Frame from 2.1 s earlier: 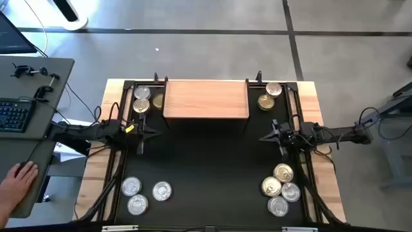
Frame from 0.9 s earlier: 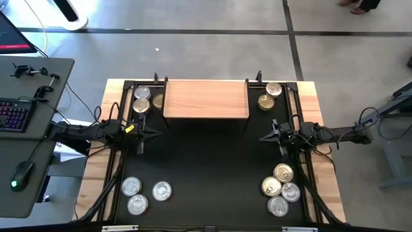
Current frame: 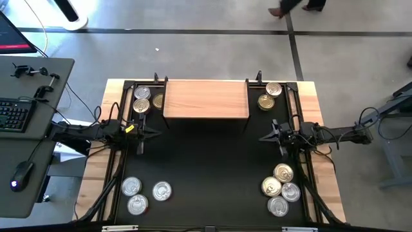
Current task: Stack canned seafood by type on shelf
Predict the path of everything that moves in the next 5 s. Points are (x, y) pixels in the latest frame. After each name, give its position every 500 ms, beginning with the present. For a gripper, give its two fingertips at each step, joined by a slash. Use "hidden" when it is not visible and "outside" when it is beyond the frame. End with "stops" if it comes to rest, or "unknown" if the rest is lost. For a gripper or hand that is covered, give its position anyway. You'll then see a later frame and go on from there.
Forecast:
gold-lidded seafood can: (283, 173) (283, 173) (283, 173) (283, 173) (283, 173) (279, 171) (259, 163) (233, 165) (212, 163) (207, 163) (207, 163)
left gripper: (162, 133)/(162, 134) (162, 133)/(162, 134) (162, 133)/(162, 134) (162, 133)/(162, 134) (162, 133)/(162, 134) (162, 133)/(162, 134) (162, 133)/(162, 134) (162, 132)/(162, 134) (159, 130)/(159, 131) (169, 142)/(169, 143) (180, 155)/(180, 157)
right gripper: (259, 140)/(259, 139) (260, 137)/(260, 135) (265, 134)/(265, 132) (276, 140)/(273, 135) (278, 173)/(271, 162) (275, 176)/(269, 163) (259, 170)/(253, 156) (234, 170)/(229, 157) (212, 163)/(210, 158) (215, 162)/(214, 160) (222, 163)/(221, 161)

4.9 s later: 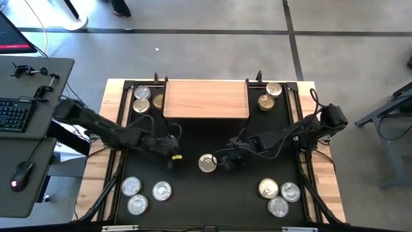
gold-lidded seafood can: (207, 163) (207, 163) (207, 163) (206, 163) (204, 164) (209, 164) (221, 169) stops
left gripper: (178, 155)/(178, 156) (187, 159)/(187, 160) (195, 162)/(195, 163) (198, 163)/(198, 164) (200, 163)/(200, 164) (203, 160)/(203, 161) (207, 157)/(207, 159) (204, 165)/(204, 166) (213, 166)/(213, 167) stops
right gripper: (223, 163)/(222, 161) (220, 163)/(219, 161) (216, 163)/(216, 161) (214, 164)/(213, 162) (208, 164)/(208, 162) (209, 164)/(208, 162) (217, 165)/(216, 163) (229, 168)/(228, 166) (229, 168)/(228, 166) (225, 168)/(224, 166) (221, 168)/(221, 166)

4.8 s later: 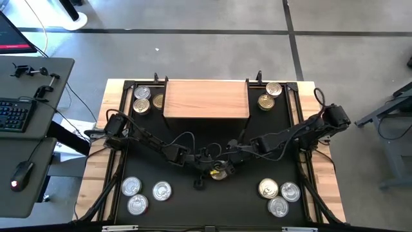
gold-lidded seafood can: (219, 170) (223, 170) (227, 169) (229, 169) (227, 169) (227, 170) (226, 167) (225, 164) (226, 171) stops
left gripper: (214, 167)/(214, 168) (216, 163)/(216, 164) (219, 159)/(219, 161) (219, 159)/(219, 160) (218, 164)/(218, 165) (218, 164)/(218, 165) (220, 160)/(220, 161) (223, 155)/(223, 156) (213, 153)/(213, 154) (198, 153)/(198, 155) (191, 158)/(191, 160)
right gripper: (221, 168)/(220, 166) (222, 167)/(222, 165) (224, 166)/(223, 164) (227, 166)/(227, 164) (234, 168)/(234, 166) (232, 168)/(231, 166) (230, 166)/(229, 164) (228, 164)/(227, 162) (231, 169)/(229, 166) (232, 176)/(225, 167) (233, 174)/(220, 168)

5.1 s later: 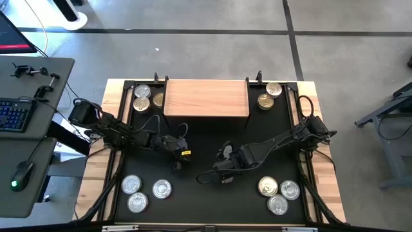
gold-lidded seafood can: (227, 174) (223, 173) (221, 172) (222, 172) (223, 171) (227, 152) (234, 110) (233, 88) stops
left gripper: (191, 160)/(191, 161) (191, 160)/(191, 162) (191, 160)/(191, 162) (192, 160)/(192, 161) (194, 159)/(194, 160) (197, 154)/(197, 156) (197, 146)/(197, 147) (196, 142)/(196, 143) stops
right gripper: (234, 173)/(220, 169) (230, 171)/(216, 169) (229, 169)/(214, 169) (230, 169)/(215, 170) (230, 168)/(216, 170) (231, 153)/(222, 151) (233, 115)/(233, 105) (231, 95)/(235, 82) (230, 93)/(235, 80) (233, 93)/(236, 79) (238, 97)/(241, 81)

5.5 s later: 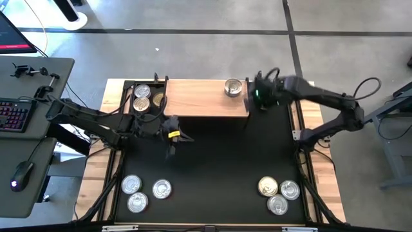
gold-lidded seafood can: (268, 186) (268, 186) (262, 184) (248, 179) (231, 173) (210, 164) (212, 162) (213, 162) (210, 163) stops
left gripper: (194, 140)/(194, 141) (199, 146)/(199, 148) (200, 153)/(200, 154) (196, 161)/(196, 162) (191, 165)/(191, 166) (184, 164)/(184, 165) (191, 164)/(191, 166) (203, 162)/(203, 163) stops
right gripper: (246, 103)/(247, 86) (263, 157)/(257, 143) (268, 188)/(258, 176) (252, 184)/(243, 171) (235, 179)/(227, 166) (213, 171)/(209, 157) (219, 164)/(218, 161) (218, 162)/(218, 160) (216, 163)/(216, 161) (214, 164)/(213, 162) (210, 163)/(210, 161)

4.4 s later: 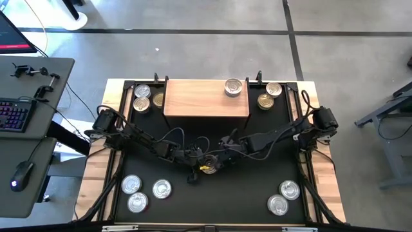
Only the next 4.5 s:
gold-lidded seafood can: (209, 164) (209, 163) (210, 162) (221, 164) (229, 165) (229, 165) (228, 165) (225, 166) (223, 167) (221, 167)
left gripper: (203, 162)/(203, 163) (204, 161)/(204, 163) (206, 159)/(206, 160) (210, 159)/(210, 160) (213, 159)/(213, 160) (217, 159)/(217, 160) (218, 161)/(218, 163) (218, 162)/(218, 163) stops
right gripper: (214, 164)/(214, 162) (211, 163)/(210, 161) (211, 162)/(210, 160) (226, 165)/(226, 162) (239, 167)/(239, 164) (243, 167)/(242, 165) (235, 164)/(235, 162) (231, 165)/(231, 163) (227, 165)/(227, 163) (225, 166)/(224, 164)

